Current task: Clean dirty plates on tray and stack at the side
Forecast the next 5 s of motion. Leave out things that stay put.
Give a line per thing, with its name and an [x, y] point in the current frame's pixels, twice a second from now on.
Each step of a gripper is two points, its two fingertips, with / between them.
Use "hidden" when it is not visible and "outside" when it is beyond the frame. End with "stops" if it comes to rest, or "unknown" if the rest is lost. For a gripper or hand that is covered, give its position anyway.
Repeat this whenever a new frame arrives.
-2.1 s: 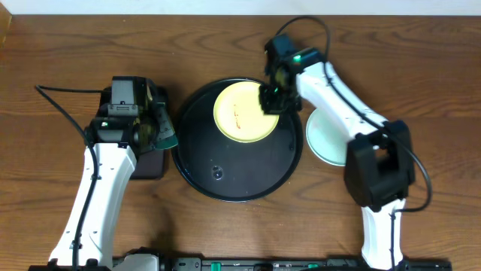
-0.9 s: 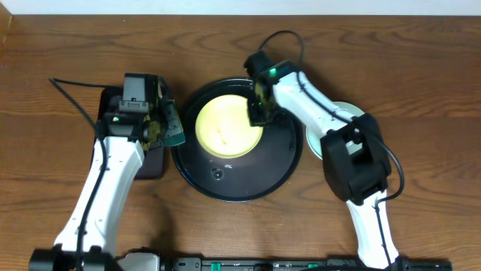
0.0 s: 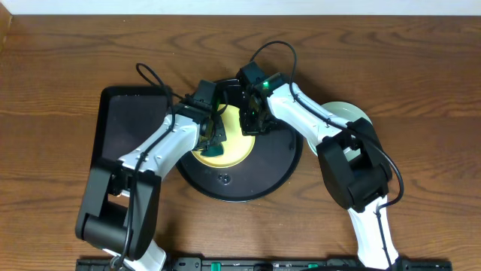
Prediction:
yellow plate: [222, 136] [222, 136] [222, 136] [222, 136] [222, 136] [222, 136] [222, 136] [222, 137] [229, 135] [250, 110] [255, 98]
green sponge: [212, 142] [214, 120] [210, 129] [221, 131] [212, 130] [220, 134] [212, 127] [188, 121] [149, 121] [143, 122] [143, 122]
robot's left gripper: [208, 137]/[210, 137] [205, 113]/[207, 112] [203, 124]/[205, 124] [221, 126]/[223, 126] [203, 122]/[205, 122] [223, 135]/[224, 135] [206, 114]/[207, 114] [183, 108]/[185, 108] [137, 116]/[139, 115] stops
robot's right gripper: [253, 134]/[253, 134] [253, 134]/[253, 134] [253, 134]/[253, 134] [253, 134]/[253, 134] [253, 134]/[253, 134] [253, 134]/[253, 134] [253, 134]/[253, 134] [252, 134]/[252, 134] [261, 134]/[261, 134] [283, 93]/[283, 93] [277, 89]/[277, 89]

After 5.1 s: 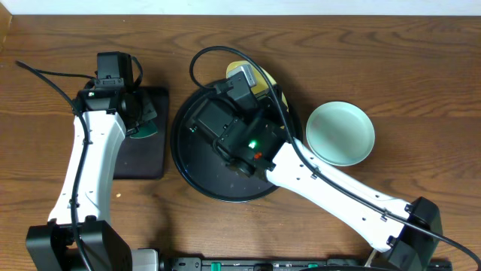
yellow plate: [256, 96] [250, 96] [248, 108] [320, 95] [338, 126] [341, 133] stops
green sponge: [143, 122] [143, 122] [143, 123] [143, 123] [142, 124] [132, 125] [137, 133] stops
robot's left gripper: [135, 116]/[137, 115] [135, 116]/[137, 115] [135, 117]/[137, 116] [135, 118]/[137, 117] [135, 118]/[138, 118] [124, 119]/[126, 118] [131, 133]/[140, 131] [133, 137]/[147, 133] [121, 115]/[149, 107] stops
robot's right gripper: [277, 87]/[277, 87] [274, 91]/[274, 91] [280, 94]/[280, 94] [357, 98]/[357, 98] [374, 127]/[380, 129] [352, 113]/[380, 122] [337, 95]/[374, 102] [337, 97]/[374, 103] [359, 81]/[403, 87] [391, 112]/[445, 113] [386, 125]/[442, 121]

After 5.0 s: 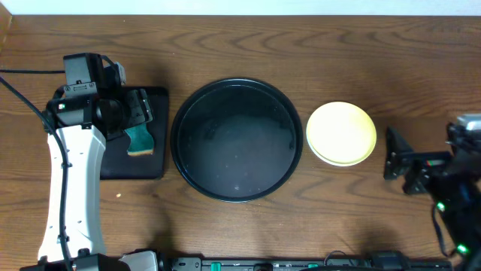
robot's left gripper: [122, 115]/[150, 107] [122, 115]/[150, 107] [122, 115]/[150, 107] [122, 115]/[150, 107] [122, 116]/[150, 107] [123, 123]/[154, 120] [126, 147]/[158, 147] [126, 155]/[157, 154] stops
robot's right gripper: [386, 125]/[442, 121] [355, 147]/[402, 139] [343, 156]/[384, 149] stops

